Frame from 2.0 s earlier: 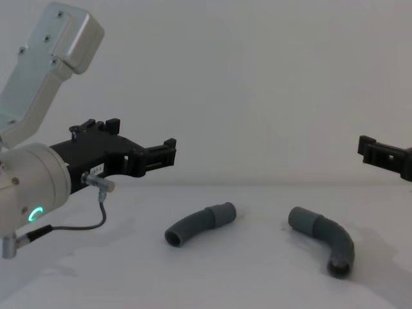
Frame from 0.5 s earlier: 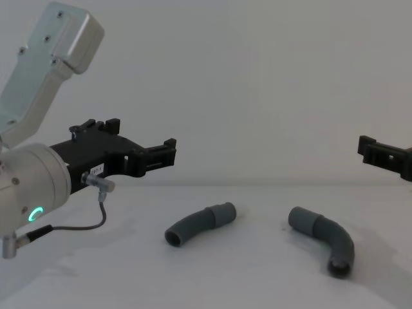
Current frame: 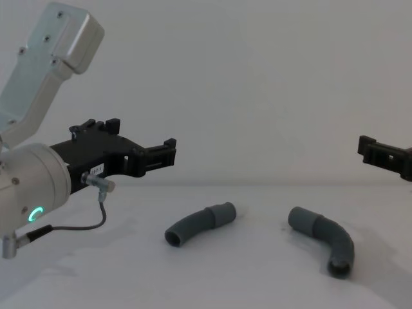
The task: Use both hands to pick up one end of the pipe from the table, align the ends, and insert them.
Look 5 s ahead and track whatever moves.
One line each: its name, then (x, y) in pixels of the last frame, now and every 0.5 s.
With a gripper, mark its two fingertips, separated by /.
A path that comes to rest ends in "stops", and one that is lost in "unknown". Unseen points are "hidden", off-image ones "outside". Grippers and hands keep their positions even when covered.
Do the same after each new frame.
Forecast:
robot's left gripper: (118, 123)/(172, 145) (125, 123)/(177, 145) (154, 125)/(201, 145) (176, 150)/(220, 170) (185, 175)/(227, 196) (186, 188)/(227, 210) (181, 193)/(222, 214) (188, 199)/(227, 222) (189, 206)/(228, 229) stops
robot's right gripper: (361, 140)/outside (358, 141)/outside (352, 154)/(407, 140) (338, 174)/(390, 159) (322, 180)/(372, 164) (316, 196)/(363, 179) (309, 208)/(355, 191) (306, 215)/(352, 198) (306, 222)/(351, 204) (307, 225)/(352, 208) (305, 233)/(350, 216)

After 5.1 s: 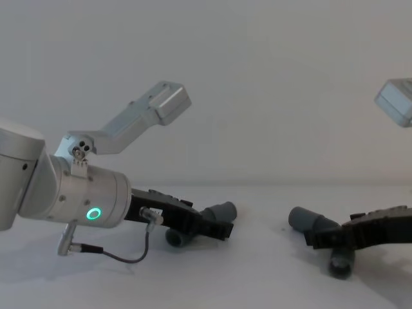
gray hose with white connector: (204, 221) (204, 222) (204, 222) (204, 222) (209, 201) (220, 171) (233, 149) (241, 136) (249, 127) (254, 122) (255, 121)
gray hose with socket end: (330, 235) (331, 235) (336, 235) (337, 235) (345, 214) (362, 186) (384, 157) (405, 134) (408, 125) (401, 137) (401, 147)
robot's left gripper: (190, 208)/(228, 231) (196, 212)/(223, 229) (202, 217)/(215, 225) (202, 217)/(215, 225) (207, 197)/(219, 206) (219, 164)/(230, 175) (233, 139)/(241, 156) (246, 123)/(249, 144) (257, 113)/(255, 137) (265, 108)/(257, 134) (266, 109)/(257, 135)
robot's right gripper: (305, 234)/(350, 217) (309, 235)/(342, 222) (321, 232)/(333, 227) (323, 231)/(332, 227) (328, 212)/(336, 208) (344, 181)/(351, 174) (367, 156)/(373, 146) (401, 137)/(404, 124) outside (410, 145)/outside (398, 153)/(400, 140)

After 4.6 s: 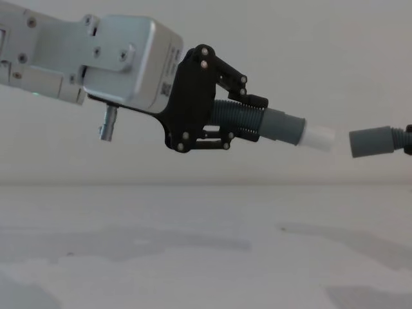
gray hose with socket end: (399, 140) (402, 149) (404, 158) (404, 151) (399, 129) (400, 116) (403, 107) (400, 123) (395, 139) (391, 145) (385, 143)
robot's right gripper: (405, 147)/(407, 133) (400, 156)/(403, 143) outside outside (410, 134)/outside outside outside outside (405, 150)/(408, 134) (399, 158)/(402, 141) (392, 155)/(395, 138)

